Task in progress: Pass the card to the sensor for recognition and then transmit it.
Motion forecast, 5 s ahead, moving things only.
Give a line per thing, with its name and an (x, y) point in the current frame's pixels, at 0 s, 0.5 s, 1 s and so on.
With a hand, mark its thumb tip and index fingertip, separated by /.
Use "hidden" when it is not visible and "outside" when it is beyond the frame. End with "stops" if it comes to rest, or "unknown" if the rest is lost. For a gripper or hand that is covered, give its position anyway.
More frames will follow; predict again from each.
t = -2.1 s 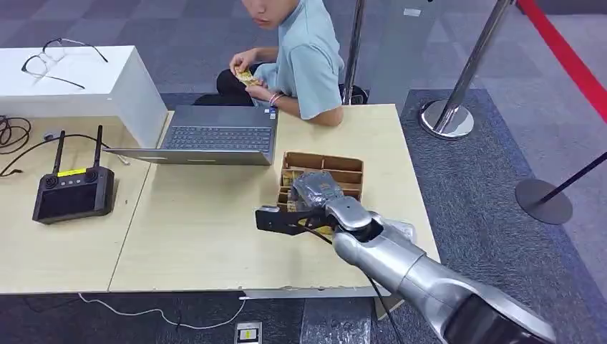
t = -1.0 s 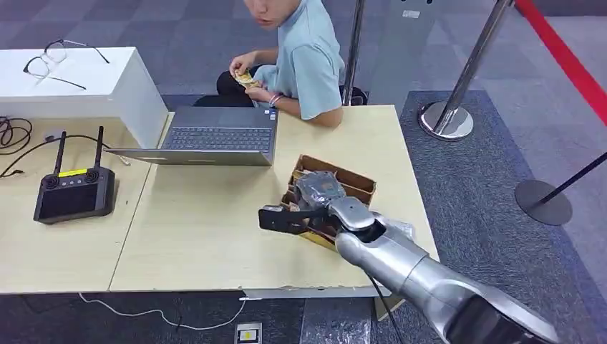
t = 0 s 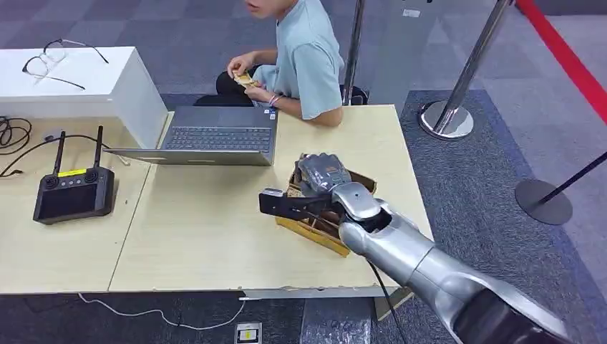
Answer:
silver robot hand: (303, 190)/(298, 174) (302, 195)/(296, 180) (301, 201)/(293, 187) (300, 201)/(291, 189) (304, 196)/(296, 182) (308, 189)/(302, 175) (312, 189)/(306, 174) (315, 188)/(309, 173) (312, 186)/(307, 172) (305, 191)/(300, 178) (303, 192)/(297, 180)
human hand on the left: (237, 73)/(232, 78) (247, 74)/(241, 79) (252, 75)/(244, 81) (247, 77)/(238, 81) (239, 70)/(232, 73) (237, 71)/(230, 74) (237, 72)/(230, 75) (238, 72)/(232, 74) (242, 71)/(237, 74) (243, 75)/(237, 79) (243, 75)/(238, 81)

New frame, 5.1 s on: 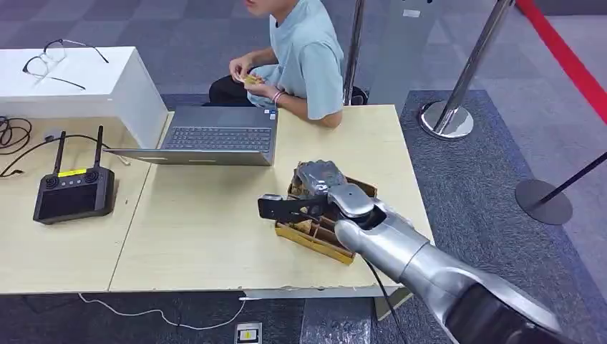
small yellow card: (303, 187) (303, 187) (303, 187) (303, 187) (303, 187) (303, 187) (303, 186) (304, 185) (304, 184) (303, 176) (302, 168)
stack of yellow cards: (250, 80) (244, 80) (240, 78) (243, 77) (248, 78) (244, 80) (244, 87) stops
silver robot hand: (303, 192)/(297, 181) (303, 189)/(297, 177) (303, 188)/(297, 176) (304, 187)/(298, 176) (304, 187)/(299, 176) (305, 187)/(299, 175) (307, 186)/(301, 175) (308, 187)/(304, 177) (309, 187)/(305, 180) (308, 178)/(305, 170) (308, 168)/(304, 160)
human hand on the left: (243, 75)/(238, 81) (237, 76)/(231, 79) (230, 69)/(224, 71) (237, 71)/(231, 74) (244, 72)/(237, 75) (234, 71)/(228, 72) (238, 82)/(231, 84) (237, 85)/(231, 87) (238, 84)/(232, 87) (240, 84)/(234, 87) (243, 83)/(235, 87)

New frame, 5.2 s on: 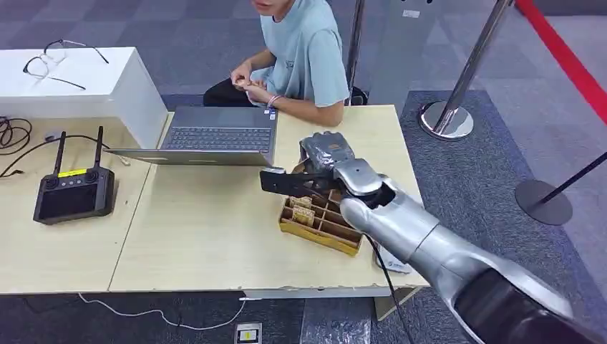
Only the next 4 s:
small yellow card: (302, 165) (298, 149) (294, 138) (289, 130) (284, 123) (284, 120) (239, 84) (244, 86) hidden
silver robot hand: (307, 164)/(303, 156) (307, 147)/(303, 138) (305, 136)/(301, 127) (301, 129)/(296, 119) (297, 123)/(291, 112) (300, 126)/(284, 94) (299, 128)/(280, 63) (322, 106)/(307, 33) (396, 101)/(388, 23)
human hand on the left: (244, 83)/(236, 87) (244, 85)/(234, 94) (253, 93)/(243, 104) (268, 107)/(259, 116) (284, 120)/(275, 127) (280, 117)/(272, 124) (230, 78)/(227, 86) (237, 81)/(230, 90) (239, 100)/(226, 111)

